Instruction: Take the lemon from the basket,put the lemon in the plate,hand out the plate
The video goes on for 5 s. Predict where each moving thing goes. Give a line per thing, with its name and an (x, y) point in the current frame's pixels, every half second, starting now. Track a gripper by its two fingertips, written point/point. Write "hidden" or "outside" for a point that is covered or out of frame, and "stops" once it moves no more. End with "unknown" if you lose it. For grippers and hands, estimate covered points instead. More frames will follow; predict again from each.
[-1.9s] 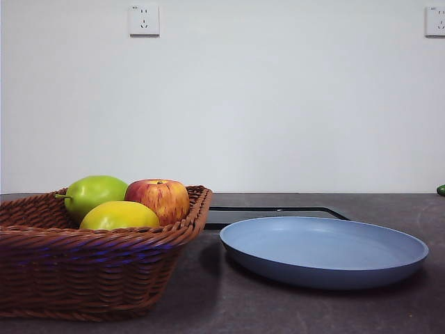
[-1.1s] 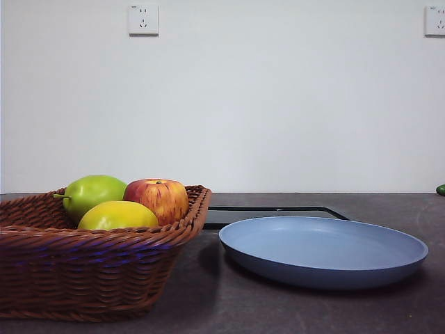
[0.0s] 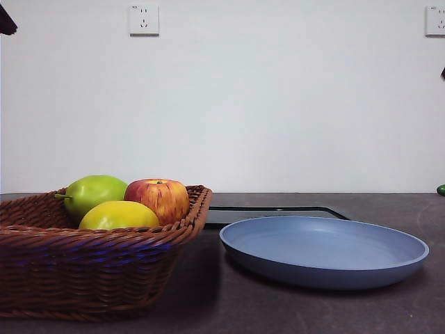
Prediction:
yellow lemon: (120, 225) (120, 225) (120, 225) (120, 225) (120, 225) (120, 225) (117, 225) (111, 214) (179, 98) (224, 52) (235, 84)
blue plate: (324, 252) (324, 252) (324, 252) (329, 225) (335, 140) (334, 85) (334, 85) (332, 88) (288, 110) (257, 119) (246, 115)
left gripper: (11, 33)/(16, 28) (9, 45)/(33, 13) (10, 45)/(34, 12) (4, 56)/(28, 24) (37, 95)/(80, 57) (77, 190)/(137, 177) (85, 238)/(148, 235) (83, 228)/(140, 228) (151, 113)/(210, 103) (194, 68)/(255, 57) (201, 102)/(266, 94)
right gripper: (442, 77)/(444, 90) (407, 165)/(443, 185) (399, 228)/(430, 239) (401, 221)/(416, 229) (408, 136)/(415, 142) (405, 81)/(412, 88) (405, 81)/(412, 88) (404, 83)/(411, 90) (366, 104)/(375, 111) (340, 112)/(350, 120) (333, 109)/(343, 118)

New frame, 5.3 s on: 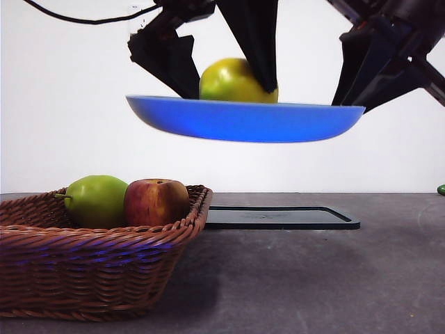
yellow lemon: (238, 86) (288, 151) (272, 174) (280, 198) stops
blue plate: (245, 118) (277, 167) (269, 179) (278, 203) (282, 207) (286, 207) stops
left gripper: (200, 106)/(271, 91) (149, 0)/(206, 24) (146, 0)/(205, 25) (148, 0)/(207, 24) (162, 5)/(214, 20) (191, 21)/(215, 13) (151, 29)/(156, 27) outside outside outside outside
right gripper: (332, 113)/(341, 122) (342, 162)/(349, 168) (320, 177)/(325, 181) (328, 202)/(333, 206) (340, 191)/(351, 196) (362, 154)/(380, 161) outside outside outside outside outside

